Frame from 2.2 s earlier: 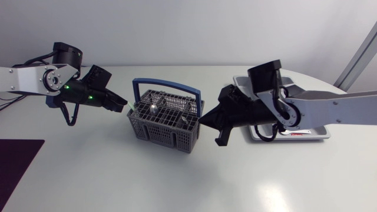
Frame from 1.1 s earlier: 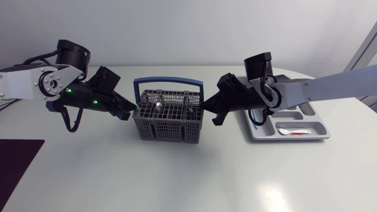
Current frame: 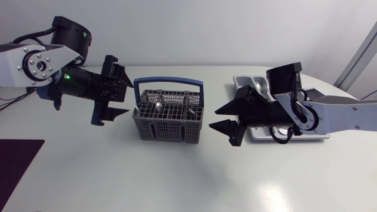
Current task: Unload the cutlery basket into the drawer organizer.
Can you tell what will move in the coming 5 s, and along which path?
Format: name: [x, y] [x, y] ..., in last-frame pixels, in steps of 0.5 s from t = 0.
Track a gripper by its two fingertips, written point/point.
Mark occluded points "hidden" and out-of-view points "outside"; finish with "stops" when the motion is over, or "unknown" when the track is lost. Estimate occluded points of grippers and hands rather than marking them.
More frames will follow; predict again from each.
light green plastic spoon: [141, 116] [141, 116] [142, 116] [142, 115] [140, 111] [136, 102] [134, 102] [153, 100] [178, 99] [208, 108] [223, 106]
small metal spoon: [191, 115] [191, 115] [191, 115] [192, 115] [192, 115] [196, 115] stops
robot's left gripper: [134, 91]/[128, 115] [137, 98]/[130, 114] [140, 108]/[137, 114] [140, 110]/[139, 111] [136, 105]/[136, 106] [130, 95]/[130, 96] [131, 98]/[131, 99] [128, 87]/[128, 87] [171, 92]/[172, 92] [201, 100]/[202, 100] [212, 100]/[213, 100]
robot's right gripper: [209, 127]/[216, 113] [209, 127]/[216, 113] [209, 127]/[216, 113] [209, 128]/[216, 114] [208, 130]/[215, 116] [209, 134]/[216, 120] [208, 139]/[215, 123] [209, 135]/[217, 119] [216, 124]/[227, 106] [218, 118]/[228, 104] [218, 113]/[228, 101]

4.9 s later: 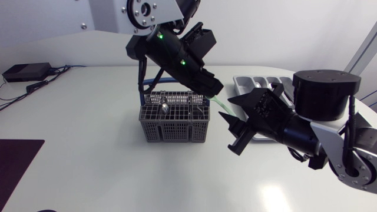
gray cutlery basket with blue handle: [174, 114] [174, 114] [174, 114] [174, 114] [174, 114] [174, 114] [174, 114] [174, 115] [174, 120] stops
light green plastic spoon: [221, 105] [227, 110] [232, 114] [238, 119] [268, 123] [292, 122] [295, 127] [294, 133] stops
small metal spoon: [166, 115] [166, 115] [166, 115] [166, 115] [166, 115] [166, 115] [166, 115] [166, 116] [166, 121] stops
robot's left gripper: [211, 99]/[212, 99] [216, 104]/[216, 104] [216, 106]/[216, 106] [205, 89]/[225, 100] [177, 64]/[192, 82] [172, 74]/[179, 97] [166, 80]/[167, 105] [164, 80]/[160, 105] [165, 88]/[165, 113] [168, 62]/[177, 87] [160, 136]/[161, 140]
robot's right gripper: [219, 114]/[228, 101] [219, 111]/[226, 102] [220, 111]/[222, 109] [226, 120]/[227, 119] [275, 119]/[275, 118] [292, 122]/[292, 121] [294, 126]/[293, 124] [293, 137]/[292, 133] [297, 139]/[294, 118] [300, 140]/[299, 117] [299, 127]/[302, 103]

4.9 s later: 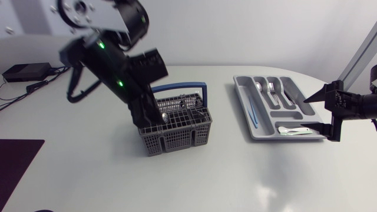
gray cutlery basket with blue handle: [174, 122] [171, 119] [170, 116] [170, 116] [170, 116] [170, 116] [169, 116] [166, 115] [162, 113] [158, 111] [158, 110]
small metal spoon: [167, 124] [163, 121] [162, 118] [162, 117] [162, 117] hidden [164, 116] [159, 114] [152, 109] [144, 105] [133, 84]
small metal spoon: [200, 118] [196, 118] [195, 116] [195, 116] [195, 116] [195, 116] [194, 116] [190, 116] [183, 115] [176, 115] [176, 115]
robot's left gripper: [158, 120]/[160, 128] [156, 133]/[156, 134] [158, 122]/[160, 128] [148, 115]/[162, 122] [152, 113]/[167, 119] [156, 117]/[167, 121] [160, 113]/[163, 114] [159, 107]/[159, 107] [149, 104]/[149, 104] [140, 96]/[140, 96] [126, 78]/[126, 78]
robot's right gripper: [300, 128]/[303, 104] [298, 127]/[302, 103] [296, 128]/[299, 105] [292, 131]/[296, 109] [292, 137]/[297, 115] [294, 139]/[299, 116] [294, 138]/[299, 115] [294, 139]/[299, 117] [293, 141]/[298, 117] [293, 141]/[298, 117] [292, 138]/[297, 114]

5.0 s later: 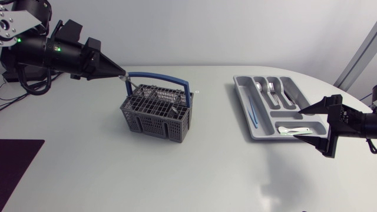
small metal spoon: [133, 84] [145, 68] [196, 112] [224, 137] [237, 151] [250, 164] [250, 166] [249, 166] [249, 165] [248, 164] [252, 158]
robot's left gripper: [126, 78]/[126, 78] [140, 70]/[140, 70] [193, 124]/[193, 124] [210, 152]/[210, 152] [216, 170]/[216, 170] [228, 175]/[228, 175] [227, 177]/[227, 177] [224, 177]/[224, 177] [225, 176]/[225, 176] [230, 169]/[224, 175] [228, 132]/[209, 163]
robot's right gripper: [292, 138]/[297, 114] [294, 140]/[297, 114] [285, 139]/[275, 113] [273, 147]/[257, 120] [265, 164]/[245, 138] [256, 175]/[237, 156] [247, 175]/[234, 164] [244, 173]/[237, 167] [244, 172]/[240, 169] [244, 171]/[243, 170] [247, 166]/[247, 166]

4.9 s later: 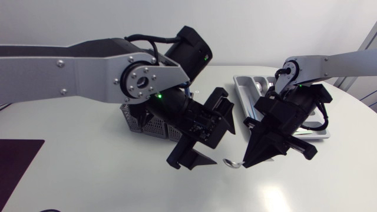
small metal spoon: [248, 163] [269, 138] [297, 132] [299, 127] [298, 127] [295, 130] stops
robot's left gripper: [233, 139]/[213, 168] [208, 97]/[203, 130] [190, 90]/[190, 119] [185, 83]/[186, 111] [185, 80]/[187, 108] [185, 86]/[187, 114] [169, 96]/[160, 128] [175, 100]/[162, 124] [179, 107]/[169, 123] [179, 107]/[173, 115] [178, 107]/[175, 111]
robot's right gripper: [245, 169]/[245, 168] [264, 142]/[263, 142] [290, 136]/[290, 136] [293, 129]/[293, 129] [296, 131]/[295, 128] [304, 131]/[295, 115] [289, 121]/[282, 99] [255, 135]/[254, 112] [253, 141]/[252, 117] stops

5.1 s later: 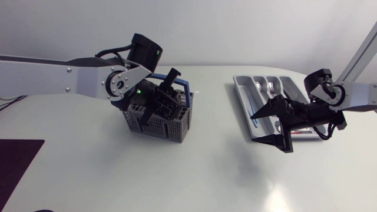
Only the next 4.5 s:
small metal spoon: hidden hidden [177, 107] [181, 105] [187, 102] [206, 99] [228, 97] [250, 95] [252, 96] [253, 97]
robot's left gripper: [177, 107]/[175, 110] [174, 109]/[174, 109] [172, 98]/[172, 98] [165, 81]/[165, 81] [170, 92]/[170, 92] [205, 87]/[205, 87] [225, 82]/[225, 82] [230, 89]/[230, 89] [233, 89]/[233, 89] [233, 92]/[233, 92]
robot's right gripper: [251, 143]/[250, 120] [251, 144]/[250, 122] [249, 146]/[248, 124] [248, 143]/[248, 120] [249, 127]/[255, 104] [245, 115]/[260, 93] [243, 105]/[262, 86] [243, 102]/[255, 91] [244, 101]/[250, 95] [247, 100]/[253, 94]

